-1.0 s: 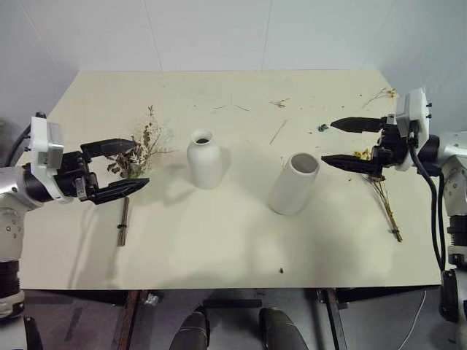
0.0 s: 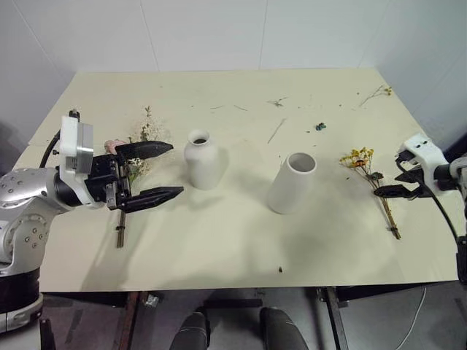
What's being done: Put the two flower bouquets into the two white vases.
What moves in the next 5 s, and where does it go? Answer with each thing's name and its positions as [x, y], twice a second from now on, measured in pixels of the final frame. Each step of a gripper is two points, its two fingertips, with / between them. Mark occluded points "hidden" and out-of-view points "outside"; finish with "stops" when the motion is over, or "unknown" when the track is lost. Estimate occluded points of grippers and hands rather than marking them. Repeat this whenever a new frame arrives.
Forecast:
yellow and orange flower bouquet: [372, 184] [372, 184] [407, 56] [378, 46] [331, 85] [297, 128] [298, 141] stops
pink rose bouquet: [134, 171] [134, 171] [134, 171] [134, 171] [134, 171] [134, 171] [134, 171] [134, 171] [134, 171] [124, 88] [123, 9]
left gripper: [174, 147]/[184, 189] [171, 148]/[183, 191] [183, 133]/[194, 174] [186, 131]/[197, 168] [183, 132]/[195, 167] [164, 134]/[179, 166] [111, 166]/[132, 184] [121, 189]/[133, 197] [129, 206]/[131, 207] [130, 126]/[133, 127] [150, 51]/[155, 53]
right gripper: [394, 179]/[374, 192] [382, 192]/[377, 196] [402, 82]/[397, 85] [364, 76]/[359, 80] [325, 110]/[318, 114] [324, 123]/[311, 135] [356, 131]/[343, 163] [347, 144]/[341, 181] [339, 153]/[339, 195] [340, 141]/[333, 181] [343, 128]/[330, 165]

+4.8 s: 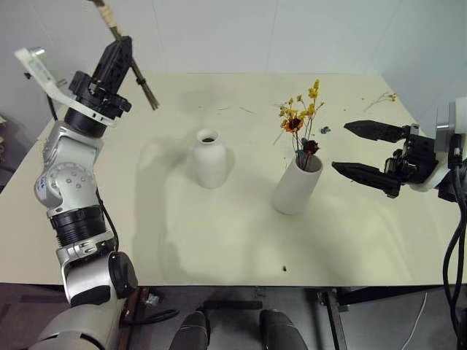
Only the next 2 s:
pink rose bouquet: [98, 3] [161, 17] [178, 43] [195, 69] [205, 85]
left gripper: [127, 37]/[131, 39] [185, 73]/[190, 75] [168, 95]/[178, 107] [151, 117]/[166, 139] [131, 121]/[150, 153]
right gripper: [344, 126]/[331, 163] [343, 131]/[327, 167] [344, 133]/[328, 168] [346, 135]/[329, 170] [355, 133]/[339, 166]

